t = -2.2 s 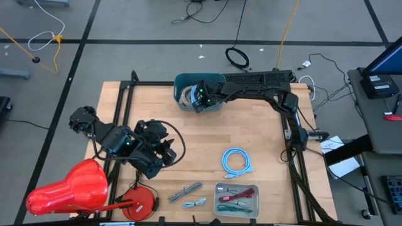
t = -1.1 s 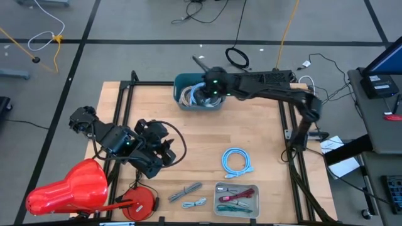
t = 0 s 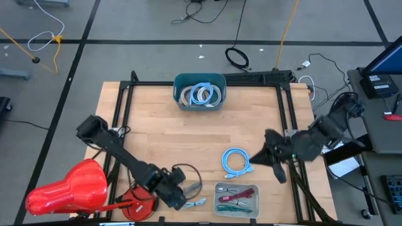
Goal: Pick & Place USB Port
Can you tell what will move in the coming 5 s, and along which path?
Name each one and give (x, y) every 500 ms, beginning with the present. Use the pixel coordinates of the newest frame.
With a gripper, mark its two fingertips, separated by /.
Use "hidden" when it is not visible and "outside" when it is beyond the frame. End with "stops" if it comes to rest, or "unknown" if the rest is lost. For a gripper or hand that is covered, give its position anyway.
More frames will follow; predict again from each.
grey bundled cable: (185, 192) (185, 192) (186, 191) (187, 189) hidden (215, 176) (230, 186) (237, 184) (253, 173) (250, 168) (253, 158)
robot's left gripper: (180, 188)/(183, 193) (180, 191)/(182, 198) (178, 193)/(181, 199) (182, 180)/(182, 180) (196, 121)/(197, 121) (202, 172)/(202, 173) (227, 191)/(227, 192) (230, 192)/(231, 193) (249, 181)/(249, 181) (250, 173)/(250, 174) (255, 161)/(255, 162)
robot's right gripper: (249, 159)/(249, 159) (249, 181)/(249, 181) (253, 181)/(253, 181) (256, 184)/(256, 184) (251, 173)/(251, 173) (252, 161)/(252, 161) (253, 159)/(253, 159) (253, 164)/(253, 164) (251, 169)/(251, 169) (261, 155)/(259, 153) (263, 157)/(254, 149)

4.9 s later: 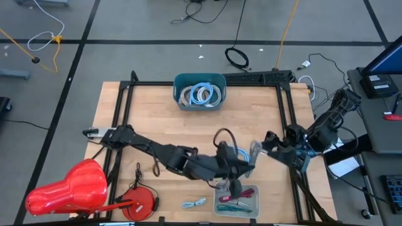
grey bundled cable: (252, 159) (255, 154) (256, 154) (257, 160) (260, 159) (258, 172) (238, 194) (235, 204) stops
robot's left gripper: (255, 164)/(255, 165) (256, 158)/(257, 159) (257, 160)/(257, 160) (257, 168)/(257, 169) (261, 166)/(262, 168) (244, 160)/(244, 165) (235, 166)/(236, 171) (227, 175)/(229, 180) (228, 178)/(230, 183) (207, 176)/(209, 180) (193, 202)/(195, 205)
robot's right gripper: (264, 155)/(255, 148) (263, 157)/(254, 149) (260, 160)/(252, 152) (257, 160)/(251, 154) (254, 159)/(253, 158) (250, 171)/(249, 171) (240, 195)/(240, 195) (236, 201)/(236, 200) (235, 203)/(234, 200) (236, 206)/(234, 198) (243, 201)/(241, 192)

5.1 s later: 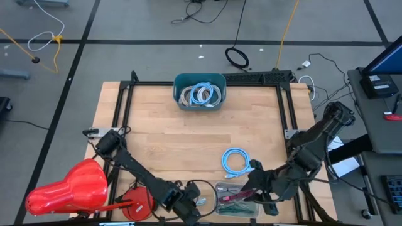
small light blue bundled cable: (194, 203) hidden (200, 185) (207, 182) (218, 177) (222, 177) (223, 177) (229, 174) (232, 188) (234, 200) hidden
robot's left gripper: (193, 202)/(195, 206) (191, 204)/(192, 207) (190, 198)/(191, 198) (218, 170)/(218, 171) (222, 179)/(222, 179) (223, 182)/(223, 182) (225, 180)/(225, 180) (207, 210)/(207, 214) (210, 188)/(210, 191) stops
robot's right gripper: (244, 200)/(242, 191) (246, 201)/(244, 192) (245, 201)/(243, 192) (236, 202)/(234, 193) (235, 193)/(233, 184) (228, 182)/(226, 173) (219, 180)/(218, 175) (225, 176)/(224, 175) (238, 188)/(238, 187) (238, 202)/(238, 200) (239, 201)/(239, 199)

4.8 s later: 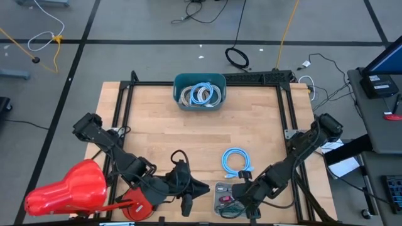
large blue coiled cable: (236, 162) (236, 162) (236, 162) (236, 162) (236, 163) (234, 166) (232, 168) (231, 168) (229, 169) (229, 167) (226, 149)
robot's left gripper: (210, 187)/(211, 190) (210, 187)/(211, 190) (210, 186)/(211, 189) (212, 183)/(213, 186) (216, 182)/(217, 185) (209, 183)/(209, 186) (209, 180)/(209, 183) (208, 178)/(209, 181) (207, 179)/(207, 181) (207, 166)/(208, 169) (181, 134)/(183, 135)
robot's right gripper: (239, 200)/(239, 199) (240, 202)/(240, 200) (240, 203)/(239, 197) (237, 164)/(239, 158) (237, 150)/(240, 145) (239, 154)/(242, 150) (239, 154)/(242, 150) (238, 161)/(241, 157) (240, 162)/(243, 158) (238, 158)/(238, 158) (235, 140)/(235, 140)

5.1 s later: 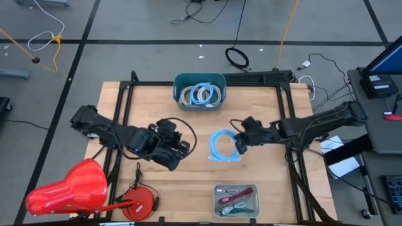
large blue coiled cable: (224, 146) (224, 138) (223, 113) (224, 96) (219, 96) (213, 97) (212, 91) (209, 78) (210, 85) (205, 92) (206, 93)
robot's left gripper: (180, 132)/(183, 133) (193, 140)/(193, 140) (204, 136)/(204, 137) (206, 116)/(209, 119) (210, 106)/(212, 113) (208, 106)/(211, 110) (207, 97)/(208, 98) (208, 85)/(209, 84) (209, 89)/(210, 88) (202, 98)/(205, 96) (196, 90)/(201, 85)
robot's right gripper: (235, 137)/(235, 137) (236, 129)/(236, 129) (240, 108)/(240, 108) (240, 90)/(240, 90) (237, 89)/(237, 89) (226, 93)/(227, 93) (228, 95)/(231, 92) (241, 117)/(242, 111) (234, 136)/(235, 130) stops

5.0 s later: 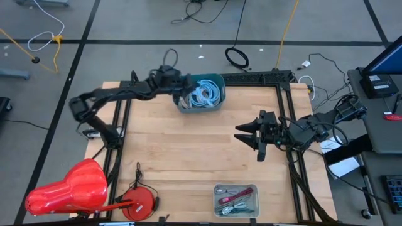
robot's left gripper: (196, 90)/(201, 85) (177, 117)/(178, 117) (189, 127)/(189, 127) (189, 117)/(189, 117) (201, 122)/(201, 122) (177, 110)/(177, 110) (166, 124)/(166, 124) (162, 127)/(162, 127) (162, 131)/(162, 131) stops
robot's right gripper: (235, 134)/(236, 128) (235, 134)/(236, 128) (233, 134)/(235, 127) (229, 139)/(231, 132) (229, 139)/(231, 133) (243, 144)/(243, 144) (260, 132)/(260, 132) (256, 140)/(256, 140) (254, 142)/(254, 142) stops

